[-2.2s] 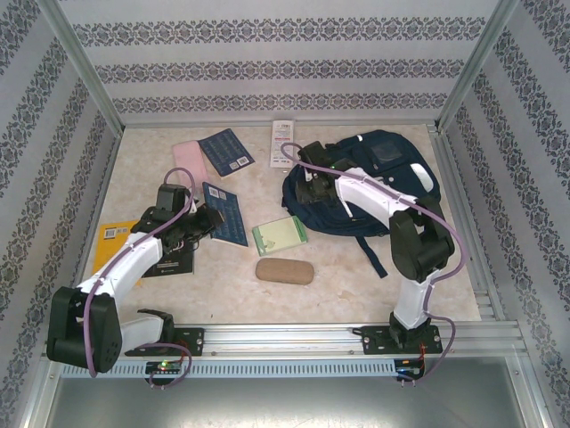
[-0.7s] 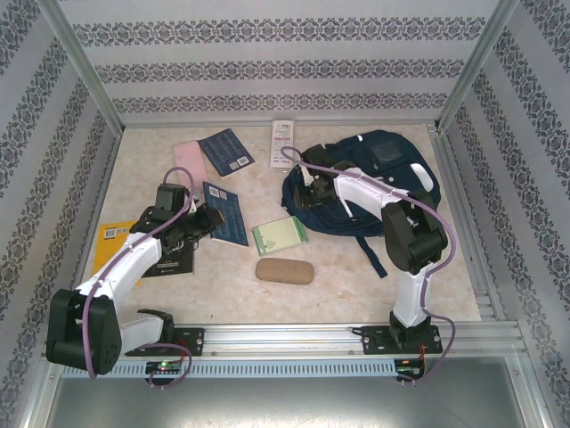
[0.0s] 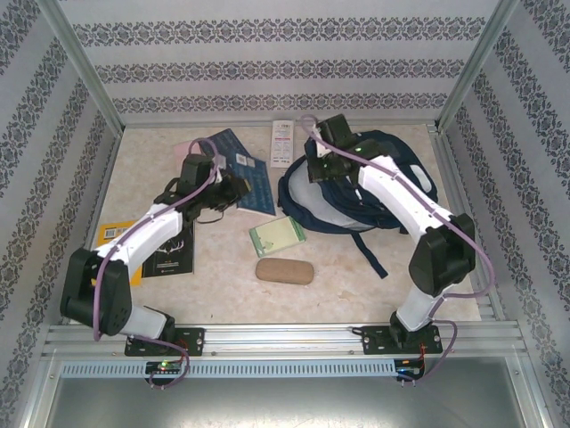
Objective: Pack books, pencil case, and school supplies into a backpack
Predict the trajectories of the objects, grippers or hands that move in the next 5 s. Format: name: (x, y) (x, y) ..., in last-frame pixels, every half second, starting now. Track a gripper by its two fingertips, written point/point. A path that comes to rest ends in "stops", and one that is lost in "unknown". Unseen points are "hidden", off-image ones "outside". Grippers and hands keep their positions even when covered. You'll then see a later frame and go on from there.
navy blue book: (253, 184) hidden hidden hidden (367, 190) hidden hidden hidden hidden hidden hidden
black book with antlers: (169, 243) (169, 243) (169, 243) (169, 243) (169, 243) (169, 243) (169, 243) (182, 236) (204, 231) (214, 231) (214, 231)
left gripper: (251, 185)/(248, 191) (302, 177)/(299, 182) (341, 176)/(338, 182) (357, 182)/(354, 191) (353, 176)/(350, 191) (298, 167)/(295, 183) (225, 202)/(210, 220) (218, 212)/(197, 235) (234, 214)/(211, 238) (229, 218)/(208, 240) (208, 235)/(193, 255)
right gripper: (312, 179)/(316, 180) (321, 160)/(325, 162) (327, 147)/(330, 150) (328, 145)/(331, 148) (330, 147)/(334, 150) (324, 165)/(328, 167) (299, 178)/(302, 186) (276, 185)/(279, 197) (259, 193)/(263, 207) (243, 206)/(248, 218) (230, 218)/(237, 228)

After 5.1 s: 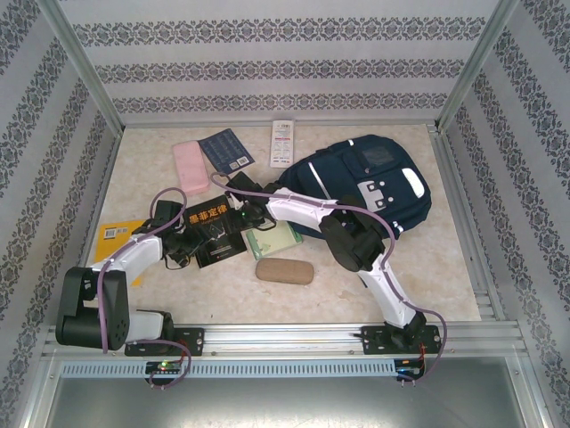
black book with antlers: (214, 231) (217, 229) (218, 225) (214, 217) (212, 208) (217, 201) (219, 198) (223, 192) hidden hidden hidden
navy backpack: (352, 190) (352, 190) (352, 190) (352, 190) (352, 190) (352, 190) (352, 190) (352, 190) (348, 185) (345, 180) (343, 177)
left gripper: (204, 239)/(190, 259) (205, 239)/(194, 258) (212, 231)/(200, 249) (210, 222)/(202, 235) (206, 217)/(202, 224) (212, 212)/(208, 218) (215, 210)/(211, 215) (217, 203)/(214, 209) (261, 196)/(258, 201) (306, 188)/(303, 194) (338, 183)/(335, 190)
right gripper: (228, 220)/(235, 230) (227, 219)/(234, 229) (226, 219)/(233, 229) (232, 210)/(238, 221) (254, 201)/(262, 210) (291, 204)/(305, 203) (300, 202)/(313, 201) (304, 206)/(308, 206) (317, 184)/(321, 185) (330, 161)/(333, 163) (338, 147)/(341, 150)

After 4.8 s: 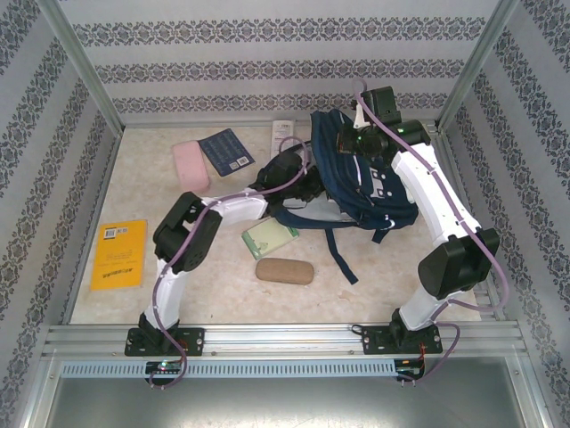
yellow book: (119, 254) (119, 254) (119, 254) (119, 254) (119, 254) (127, 248) (156, 242) (203, 239) stops
navy backpack: (343, 177) (343, 177) (343, 179) (346, 187) (351, 191) stops
left gripper: (332, 184)/(330, 189) (348, 183)/(344, 191) (345, 177)/(341, 192) (283, 171)/(278, 186) (180, 201)/(167, 222) (163, 212)/(146, 242) (191, 214)/(171, 248) (235, 214)/(212, 243) (209, 214)/(189, 239) (205, 229)/(186, 252) (203, 238)/(184, 259)
right gripper: (338, 148)/(341, 151) (338, 146)/(342, 148) (338, 152)/(342, 154) (332, 170)/(336, 172) (323, 183)/(327, 187) (319, 185)/(323, 191) (315, 183)/(319, 191) (302, 180)/(307, 189) (266, 184)/(270, 196) (240, 213)/(244, 224) (222, 231)/(226, 240)

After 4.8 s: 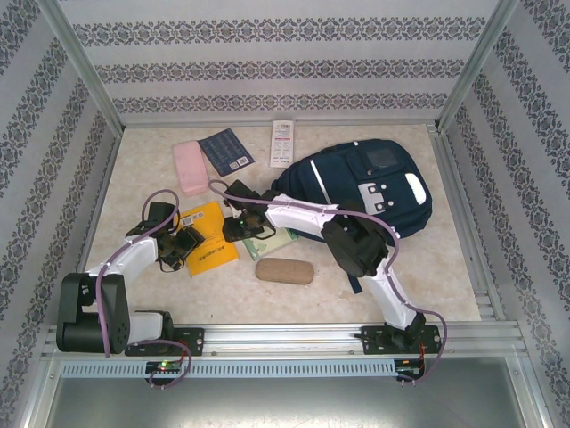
yellow book: (205, 238) (206, 238) (211, 233) (209, 221) (207, 210) (208, 202) (211, 201) (236, 188) (267, 177) hidden (358, 192)
green notebook: (269, 238) (264, 238) (267, 235) (267, 235) (267, 235) (267, 235) (267, 235) (266, 235) (257, 239) stops
left gripper: (203, 238)/(184, 259) (203, 238)/(184, 259) (206, 234)/(191, 252) (205, 225)/(195, 238) (205, 216)/(198, 224) (207, 210)/(202, 215) (209, 208)/(205, 213) (233, 197)/(230, 202) (285, 185)/(282, 191) (339, 185)/(337, 192) (349, 180)/(345, 195)
right gripper: (224, 231)/(228, 241) (218, 230)/(222, 240) (224, 223)/(228, 233) (247, 208)/(251, 218) (270, 193)/(275, 203) (293, 192)/(302, 199) (301, 204)/(306, 204) (312, 185)/(316, 185) (332, 162)/(336, 165) (340, 157)/(343, 160) (345, 156)/(348, 159)

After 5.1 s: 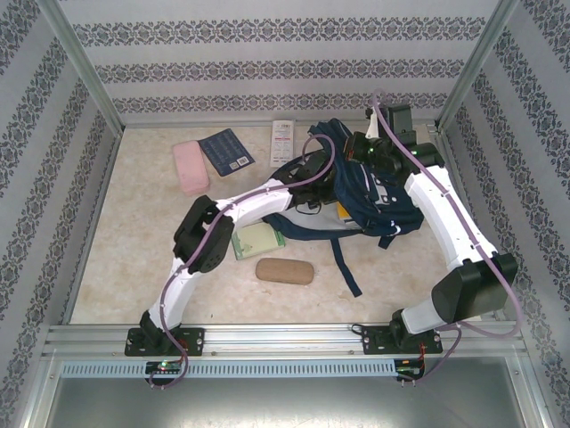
navy blue book: (226, 152) (226, 152) (226, 152) (226, 152) (228, 162) (231, 179) (234, 195) (236, 202) (238, 204) (235, 203) (233, 205)
navy backpack: (345, 185) (345, 188) (350, 191) (356, 193) (358, 195) stops
left gripper: (348, 178)/(345, 195) (304, 162)/(302, 176) (278, 160)/(269, 172) (252, 158)/(236, 168) (238, 166)/(219, 177) (231, 182)/(213, 193) (225, 197)/(207, 210) (223, 207)/(206, 221) (229, 210)/(212, 223) (227, 211)/(210, 222) (224, 212)/(206, 224)
right gripper: (346, 156)/(349, 159) (348, 166)/(352, 169) (342, 171)/(346, 176) (336, 177)/(341, 184) (317, 183)/(322, 192) (290, 190)/(294, 199) (262, 196)/(266, 207) (250, 200)/(254, 211) (248, 202)/(253, 213) (244, 200)/(249, 210) (243, 200)/(249, 210)

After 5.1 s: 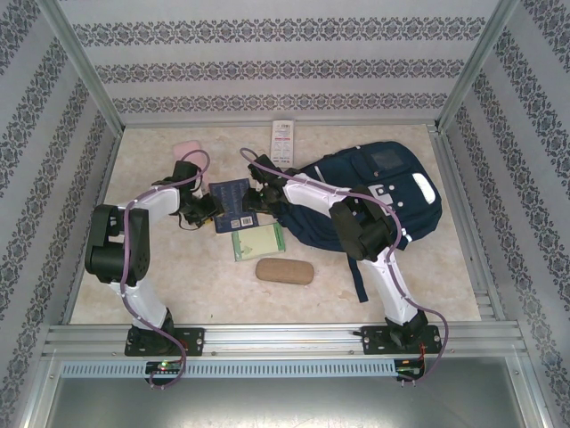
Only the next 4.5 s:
navy blue book: (232, 205) (229, 204) (231, 200) (245, 174) (257, 142) (253, 145) (250, 156) (248, 164) (248, 171) (281, 181)
left gripper: (224, 212)/(206, 224) (218, 215)/(207, 222) (218, 215)/(208, 222) (229, 190)/(218, 204) (241, 153)/(232, 175) (241, 146)/(234, 156) (238, 152)/(234, 157) (236, 160)/(233, 165) (236, 167)/(232, 172) (270, 176)/(267, 180)
right gripper: (243, 200)/(248, 210) (244, 200)/(253, 209) (237, 205)/(247, 212) (242, 186)/(248, 192) (255, 158)/(259, 162) (254, 160)/(257, 164) (285, 169)/(289, 179) (302, 196)/(312, 199) (306, 211)/(313, 209) (335, 171)/(340, 172)

